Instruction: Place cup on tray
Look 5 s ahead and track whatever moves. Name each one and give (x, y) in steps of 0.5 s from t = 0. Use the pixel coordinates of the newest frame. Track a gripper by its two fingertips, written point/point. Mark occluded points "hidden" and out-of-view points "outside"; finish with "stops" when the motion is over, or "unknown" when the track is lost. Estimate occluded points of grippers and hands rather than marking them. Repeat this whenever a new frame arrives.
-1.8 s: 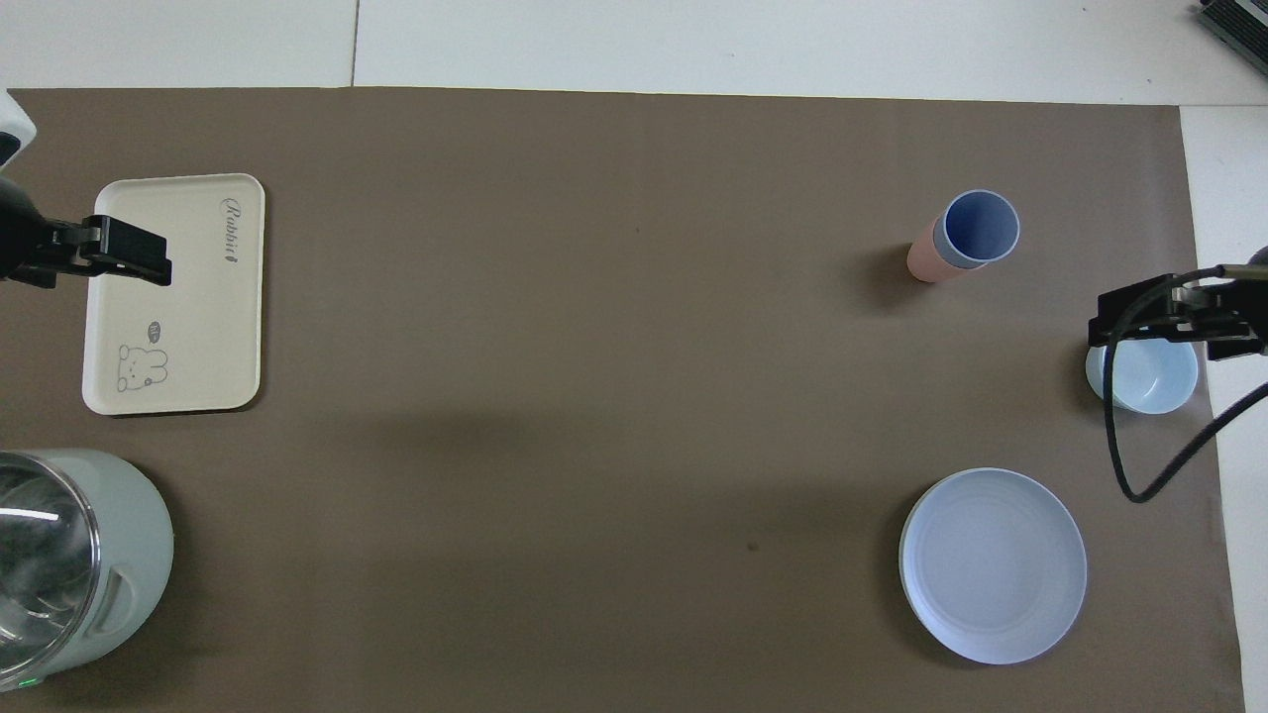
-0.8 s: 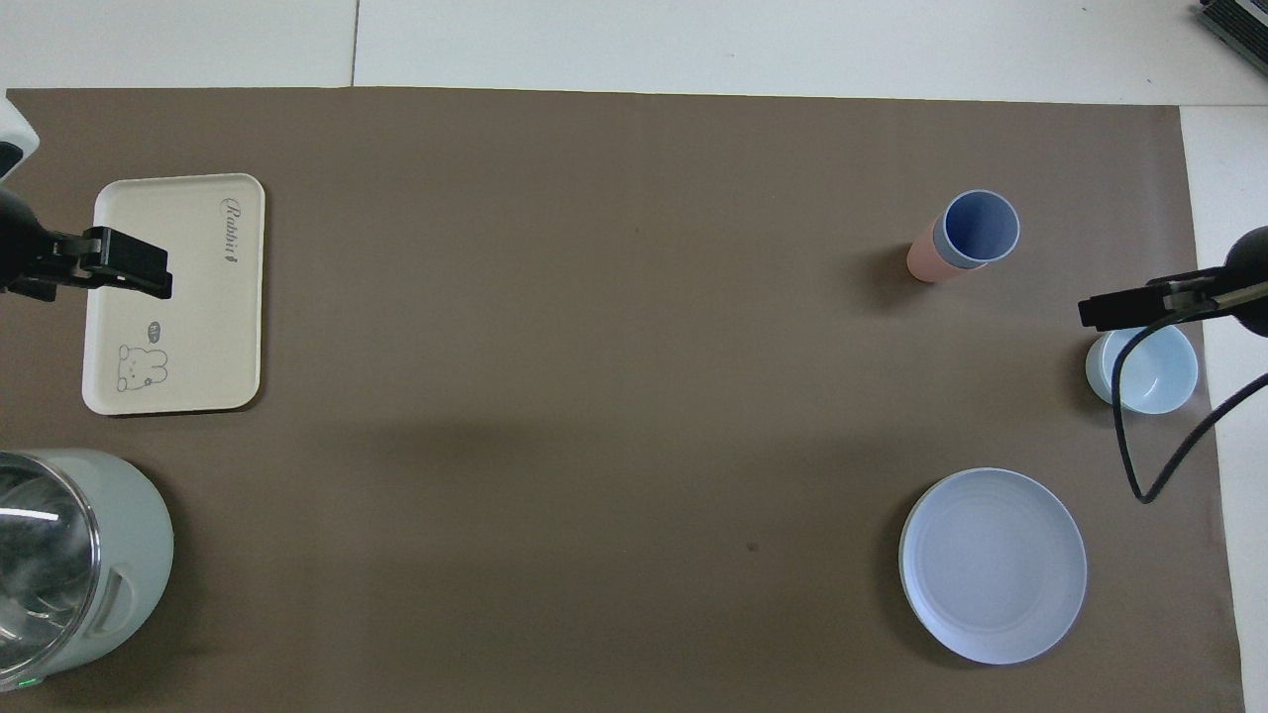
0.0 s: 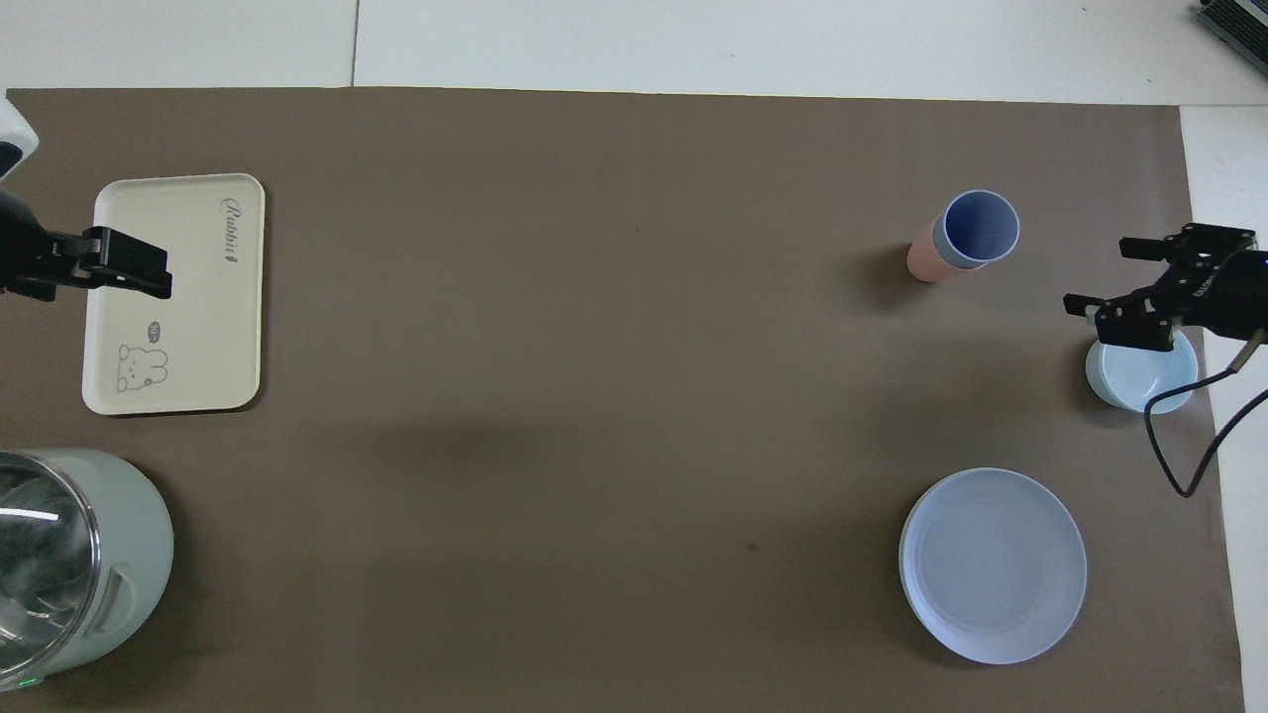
blue ribbed cup: (965, 236) (965, 236) (964, 234) (961, 232) (955, 232) (954, 232) (957, 230) (979, 222) (933, 229) (858, 246) (807, 265)
robot's left gripper: (158, 284)/(48, 288) (157, 285)/(47, 288) (157, 286)/(48, 289) (157, 287)/(48, 291) (157, 288)/(48, 292) (160, 288)/(51, 291) (188, 296)/(83, 298) (262, 259)/(178, 278) (438, 188)/(376, 236) (623, 175)/(577, 223) (712, 219)/(667, 257)
robot's right gripper: (1112, 245)/(1062, 298) (1038, 241)/(1000, 293) (1009, 230)/(971, 281) (988, 221)/(950, 271) (966, 214)/(927, 264) (955, 211)/(914, 260) (944, 211)/(909, 253) (994, 200)/(959, 253) (933, 217)/(892, 277) (849, 242)/(806, 308) (823, 254)/(783, 323)

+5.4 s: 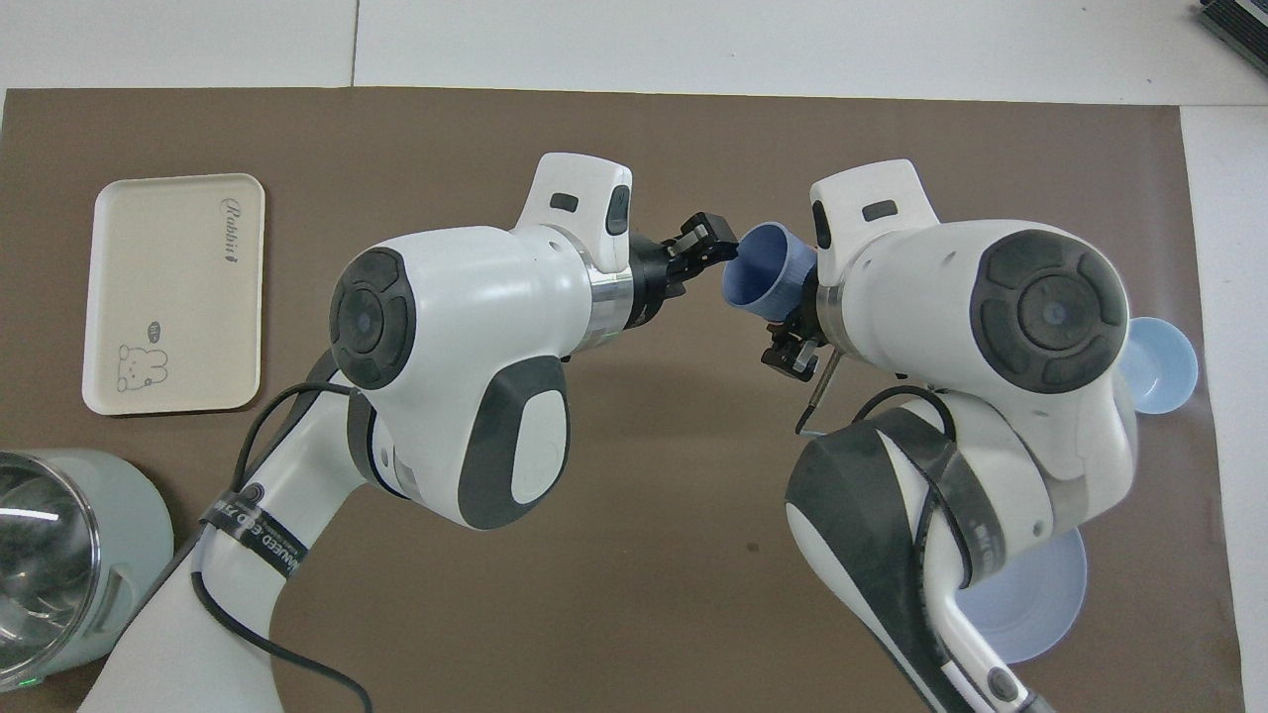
blue ribbed cup: (781, 279) (779, 277) (741, 235) (627, 156) (309, 178) (97, 209) (124, 249) (136, 260) (132, 273) stops
pink cup: hidden hidden hidden (826, 284) (884, 231) (935, 204) (957, 230) stops
robot's left gripper: (744, 264)/(694, 296) (746, 291)/(736, 297) (697, 228)/(691, 233) (416, 113)/(411, 118) (123, 132)/(116, 135) (38, 222)/(32, 224) (78, 245)/(73, 247) (89, 257)/(83, 259) (104, 254)/(66, 266) (106, 224)/(24, 238) (179, 237)/(77, 236)
robot's right gripper: (820, 255)/(780, 324) (820, 261)/(780, 329) (824, 253)/(782, 321) (879, 218)/(826, 277) (933, 161)/(881, 208) (949, 178)/(903, 220) (965, 203)/(925, 245) (962, 211)/(922, 254) (968, 206)/(924, 255) (1011, 182)/(961, 235) (1055, 194)/(1004, 250)

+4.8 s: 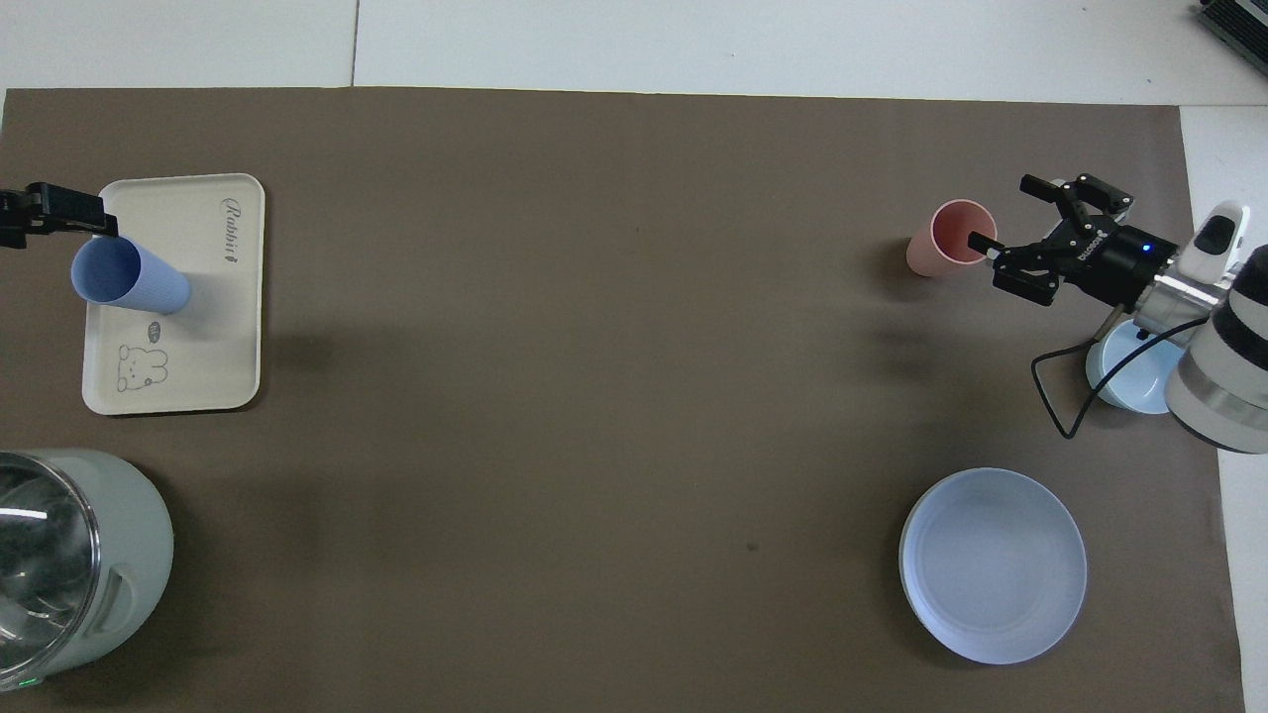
robot's left gripper: (134, 228)/(39, 233) (190, 260)/(82, 255) (170, 295)/(59, 293) (154, 311)/(44, 314) (155, 313)/(45, 316) (155, 312)/(45, 315) (154, 305)/(44, 308) (155, 307)/(46, 310) (156, 308)/(46, 311) (139, 311)/(23, 313) (139, 312)/(23, 314)
robot's right gripper: (1036, 185)/(986, 240) (1075, 205)/(1016, 259) (1040, 224)/(965, 268) (1076, 292)/(981, 317) (1152, 330)/(1041, 336) (1212, 340)/(1098, 337) (1227, 344)/(1115, 344) (1206, 343)/(1096, 346) stops

